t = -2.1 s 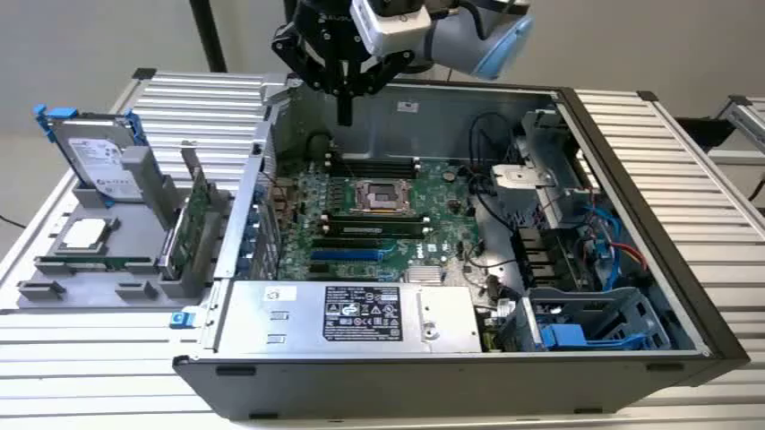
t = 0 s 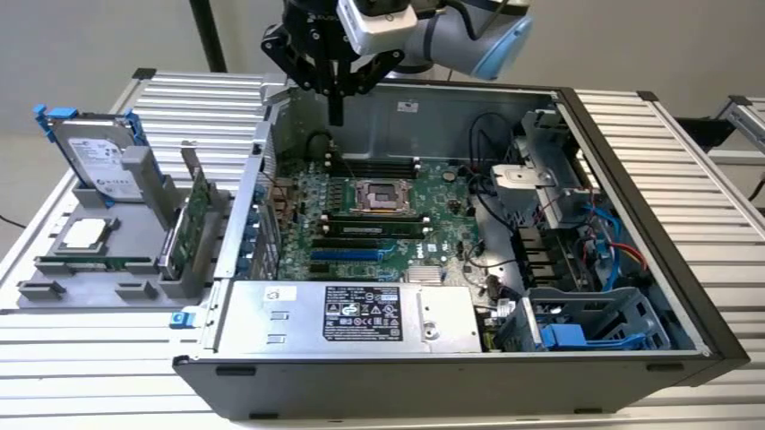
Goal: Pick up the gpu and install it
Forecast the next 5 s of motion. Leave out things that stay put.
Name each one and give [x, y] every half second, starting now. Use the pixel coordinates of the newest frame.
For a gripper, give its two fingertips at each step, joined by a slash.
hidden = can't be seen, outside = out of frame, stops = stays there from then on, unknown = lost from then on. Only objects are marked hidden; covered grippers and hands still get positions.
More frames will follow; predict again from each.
gripper: [335, 122]/[335, 122] [329, 122]/[329, 122] [325, 122]/[325, 122] [320, 122]/[320, 122] [317, 122]/[317, 122] [313, 121]/[313, 121] [309, 121]/[309, 121] [305, 121]/[305, 121] [301, 121]/[301, 121] [296, 121]/[296, 121] [291, 121]/[291, 121]

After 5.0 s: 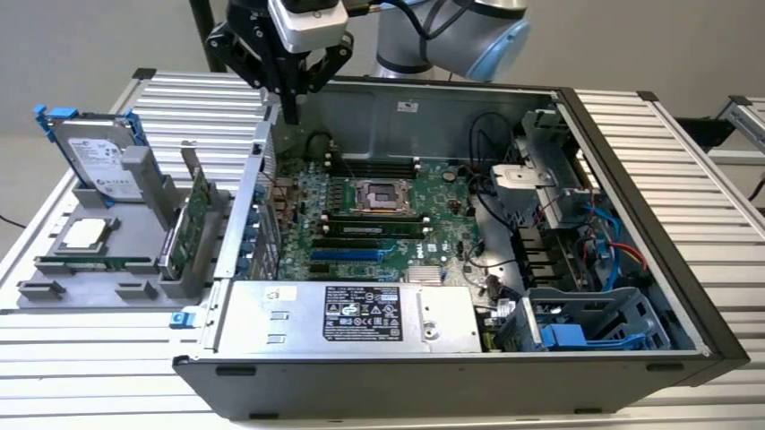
gripper: [291, 121]/[291, 121] [285, 121]/[285, 121] [279, 121]/[279, 121] [274, 121]/[274, 121] [268, 120]/[268, 120] [263, 120]/[263, 120] [257, 120]/[257, 120] [252, 120]/[252, 120] [247, 120]/[247, 120] [240, 120]/[240, 120] [233, 119]/[233, 119]

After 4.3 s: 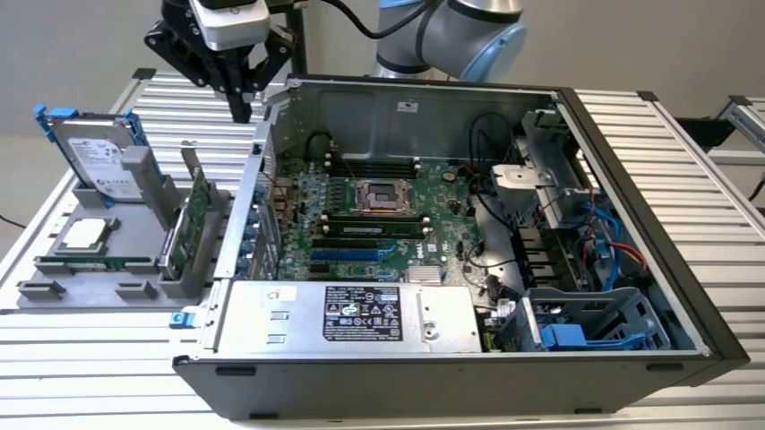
gripper: [243, 120]/[243, 120] [236, 119]/[236, 119] [228, 119]/[228, 119] [221, 119]/[221, 119] [214, 119]/[214, 119] [210, 119]/[210, 119] [209, 119]/[209, 119] [209, 119]/[209, 119] stops

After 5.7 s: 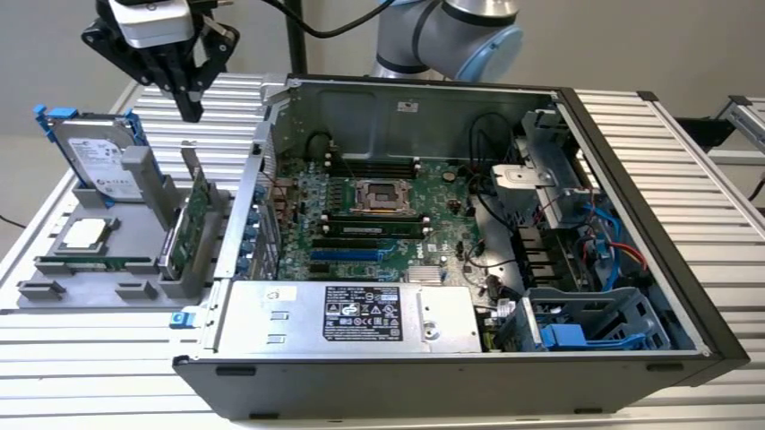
gripper: [193, 118]/[193, 118] [184, 118]/[184, 118] [175, 118]/[175, 118] [165, 118]/[165, 118] [157, 118]/[157, 118] [151, 118]/[151, 118] [147, 118]/[147, 118] [143, 118]/[143, 118] [140, 118]/[140, 118] stops

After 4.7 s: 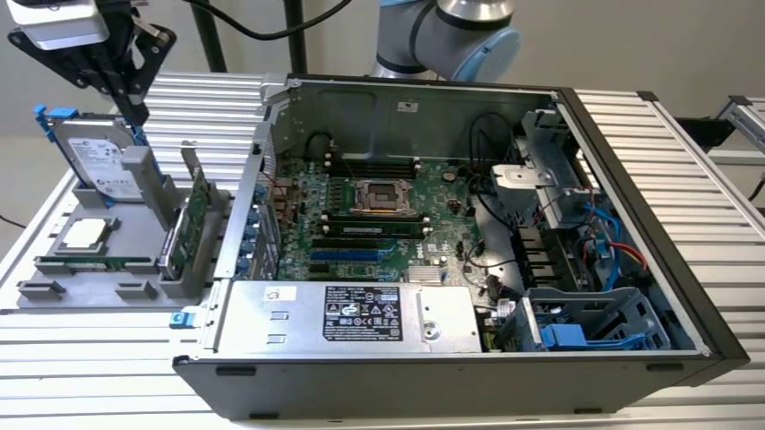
gripper: [138, 122]/[138, 122] [136, 124]/[136, 124] [134, 127]/[134, 127] [132, 130]/[132, 130] [131, 134]/[131, 134] [129, 137]/[129, 137] [127, 141]/[127, 141] [125, 144]/[125, 144] [123, 147]/[123, 147] stops

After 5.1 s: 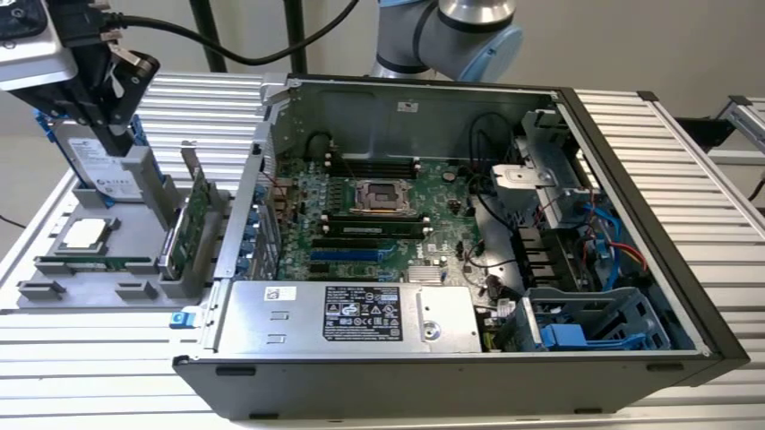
gripper: [121, 152]/[121, 152] [120, 153]/[120, 153] [119, 153]/[119, 153] [118, 153]/[118, 153] [118, 153]/[118, 153] [143, 148]/[85, 144] [159, 144]/[63, 139] stops

